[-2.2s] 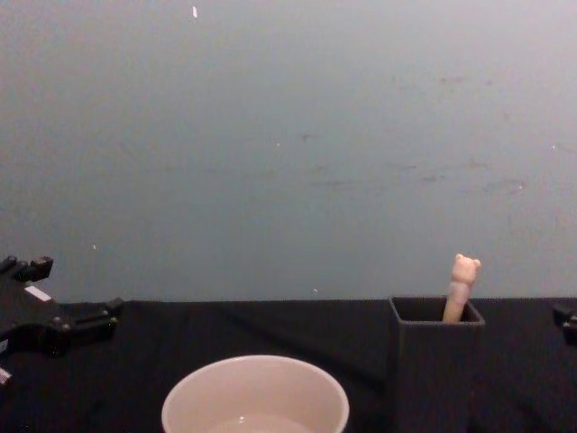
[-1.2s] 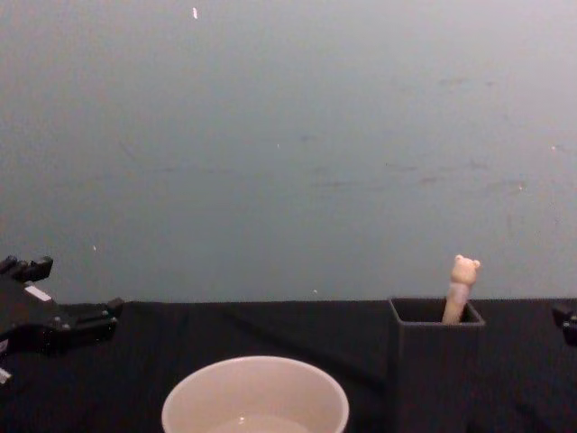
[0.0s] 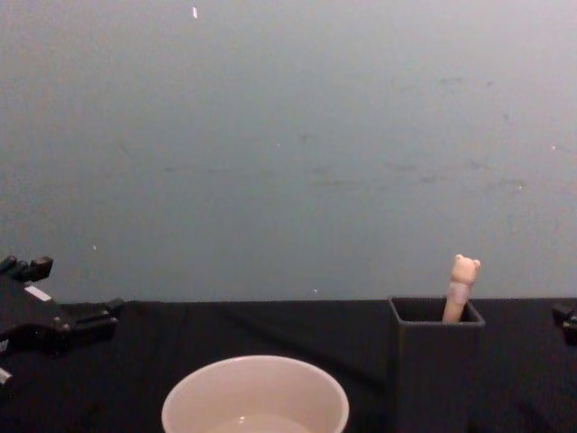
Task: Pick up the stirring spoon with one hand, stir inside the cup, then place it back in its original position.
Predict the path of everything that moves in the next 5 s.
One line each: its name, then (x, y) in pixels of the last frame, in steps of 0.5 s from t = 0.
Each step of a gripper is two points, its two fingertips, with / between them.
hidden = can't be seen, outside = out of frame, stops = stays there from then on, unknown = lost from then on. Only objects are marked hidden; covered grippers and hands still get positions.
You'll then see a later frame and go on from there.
spoon with bear-shaped handle: (447, 341) (447, 341) (447, 341) (447, 341) (447, 341) (447, 341) (448, 341) (449, 323) (450, 278) (438, 248) (377, 278)
robot's right gripper: (564, 314)/outside (552, 295)/outside (505, 299)/(555, 278) (447, 288)/(496, 272) (426, 285)/(475, 269) (428, 284)/(473, 269) (439, 279)/(462, 272) (444, 275)/(455, 271) (440, 245)/(451, 239) (461, 138)/(472, 132) (401, 102)/(413, 96)

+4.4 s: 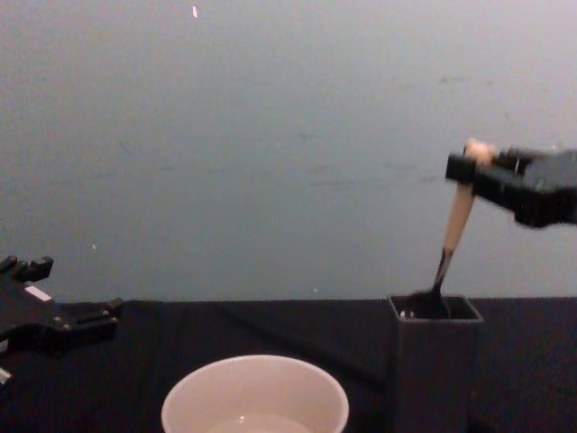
spoon with bear-shaped handle: (451, 242) (389, 272) (328, 302) (280, 327) (286, 336) (291, 345) (288, 367) (266, 365) (269, 361) (287, 370) (273, 357)
robot's right gripper: (456, 163)/(468, 156) (422, 97)/(434, 92) (310, 173)/(322, 163) (265, 259)/(277, 246) (253, 278)/(265, 264) (269, 283)/(280, 270) (284, 304)/(295, 289) (240, 298)/(253, 283) (263, 282)/(275, 270) (283, 296)/(294, 282) (233, 307)/(245, 292)

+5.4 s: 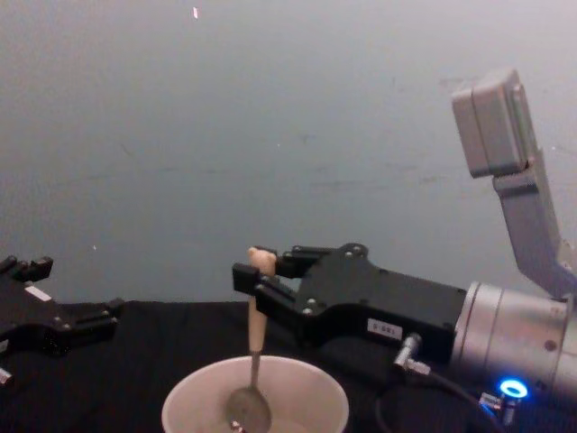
spoon with bear-shaped handle: (256, 342) (288, 340) (283, 373) (281, 367) (279, 361) (279, 360) (277, 378) (240, 371) (243, 343) (265, 344) (308, 279)
robot's right gripper: (241, 274)/(254, 262) (275, 273)/(287, 261) (272, 303)/(284, 289) (221, 297)/(234, 284) (249, 275)/(262, 263) (269, 291)/(281, 279) (271, 315)/(283, 302) (222, 302)/(236, 289) (240, 272)/(253, 261) (260, 279)/(273, 268) (300, 214)/(312, 205)

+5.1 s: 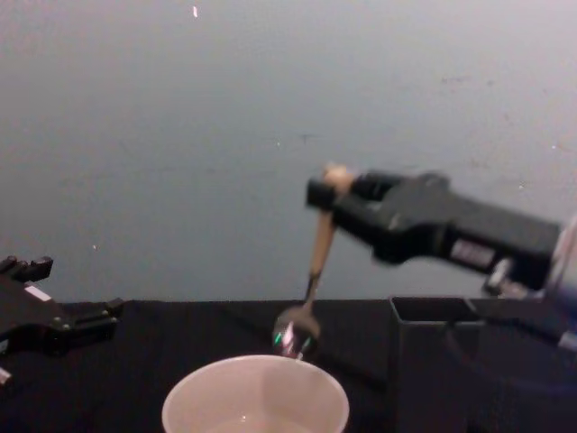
spoon with bear-shaped handle: (317, 263) (402, 198) (445, 196) (449, 247) (438, 297) (435, 313) (437, 315) (439, 321) (441, 327) (443, 334) (446, 334)
robot's right gripper: (319, 187)/(331, 178) (416, 89)/(428, 82) (461, 121)/(472, 113) (454, 171)/(465, 162) (433, 230)/(444, 222) (425, 249)/(436, 242) (431, 248)/(442, 243) (433, 255)/(444, 251) (431, 271)/(442, 267) (426, 271)/(443, 264) (412, 276)/(452, 259)

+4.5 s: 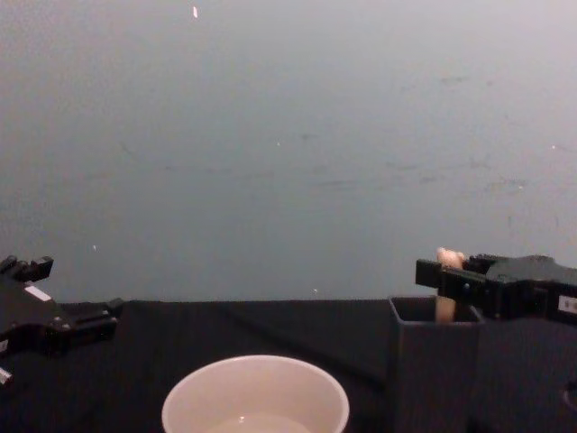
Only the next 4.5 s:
robot's right gripper: (426, 271)/(443, 264) (412, 276)/(452, 259) (417, 239)/(467, 221) (489, 174)/(556, 158) (481, 313)/(545, 287) stops

